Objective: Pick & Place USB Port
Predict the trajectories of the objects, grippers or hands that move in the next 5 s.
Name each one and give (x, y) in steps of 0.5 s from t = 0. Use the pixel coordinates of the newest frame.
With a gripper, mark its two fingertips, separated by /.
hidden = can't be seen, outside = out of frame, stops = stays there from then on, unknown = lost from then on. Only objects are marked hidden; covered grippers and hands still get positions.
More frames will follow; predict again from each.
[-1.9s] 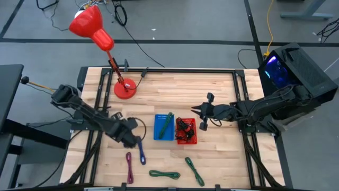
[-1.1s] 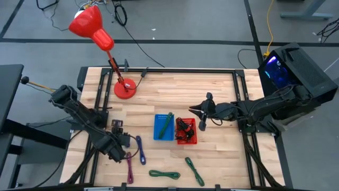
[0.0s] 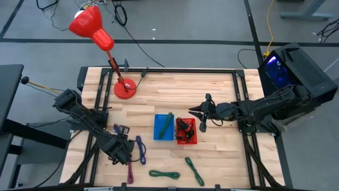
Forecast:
navy coiled cable: (122, 137) (122, 137) (122, 136) hidden hidden (152, 119) (156, 120) (160, 122) (163, 122) stops
robot's left gripper: (125, 140)/(123, 145) (125, 142)/(123, 147) (128, 144)/(125, 149) (128, 139)/(128, 140) (136, 125)/(136, 125) (149, 112)/(149, 112) (156, 116)/(156, 116) (162, 118)/(162, 119) (166, 120)/(166, 121) (166, 118)/(166, 118) (164, 113)/(165, 114)

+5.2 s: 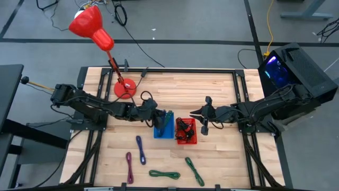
maroon coiled cable: (130, 168) (130, 168) (130, 168) (130, 168) (130, 168) (130, 168) (130, 168) hidden hidden hidden (142, 134)
robot's left gripper: (164, 112)/(165, 114) (163, 111)/(167, 116) (163, 109)/(166, 114) (145, 123)/(149, 128) (134, 140)/(138, 143) (126, 156)/(132, 158) (127, 164)/(134, 165) (126, 168)/(133, 169) (130, 167)/(130, 167) (126, 157)/(127, 157) (144, 132)/(144, 132)
robot's right gripper: (190, 115)/(190, 113) (189, 116)/(190, 114) (189, 116)/(190, 114) (190, 117)/(190, 114) (190, 119)/(190, 117) (191, 125)/(190, 122) (192, 128)/(191, 126) stops

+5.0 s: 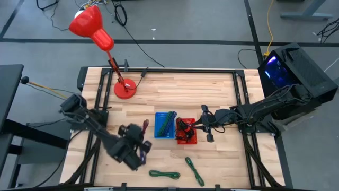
maroon coiled cable: (142, 134) (155, 123) (168, 116) (168, 118) (166, 120) (165, 121) stops
robot's left gripper: (144, 132)/(144, 132) (160, 118)/(160, 118) (168, 113)/(168, 113) (171, 116)/(171, 116) (168, 118)/(168, 119) (165, 120)/(166, 121) (165, 119)/(167, 121) (164, 118)/(167, 121) (145, 133)/(149, 135) (139, 146)/(143, 147) (139, 149)/(144, 150)

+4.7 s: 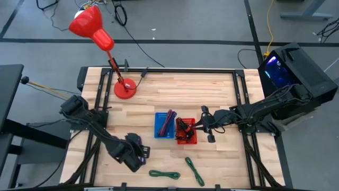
navy coiled cable: (141, 150) hidden hidden hidden (147, 137) (160, 123) (168, 121) stops
robot's left gripper: (138, 149)/(143, 150) (139, 149)/(144, 150) (139, 151)/(144, 151) (139, 151)/(140, 151) (146, 139)/(147, 139) (159, 122)/(160, 123) (166, 120)/(167, 121) (165, 123)/(165, 123) (163, 122)/(166, 124) (165, 119)/(170, 124) (164, 155)/(165, 161)

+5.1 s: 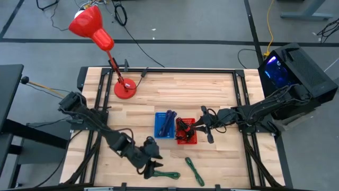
green coiled cable: (165, 175) (165, 175) (165, 175) (165, 175) (165, 175) (165, 171) (164, 167) (163, 153) (161, 138) (155, 127) (160, 113)
robot's left gripper: (163, 158)/(163, 165) (160, 167)/(161, 172) (159, 167)/(160, 172) (158, 169)/(159, 173) (160, 173)/(160, 178) (158, 174)/(158, 174) (160, 169)/(161, 170) (164, 161)/(164, 161) (156, 138)/(156, 138) (153, 128)/(153, 128) (159, 118)/(159, 118)

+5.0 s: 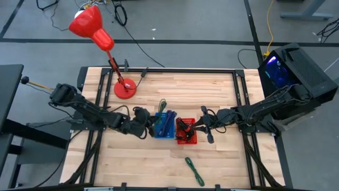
green coiled cable: (160, 113) (161, 115) (162, 117) stops
robot's left gripper: (159, 118)/(159, 118) (160, 119)/(160, 119) (161, 123)/(161, 123) (161, 124)/(162, 125) (161, 123)/(162, 124) (161, 121)/(164, 125) (169, 131)/(171, 136) stops
robot's right gripper: (191, 129)/(191, 127) (191, 129)/(191, 127) (191, 129)/(191, 127) (191, 129)/(191, 127) (191, 129)/(191, 127) (191, 129)/(191, 127) (191, 130)/(191, 128) (203, 162)/(202, 160) (204, 176)/(202, 172) (200, 177)/(199, 172) (198, 178)/(197, 173)

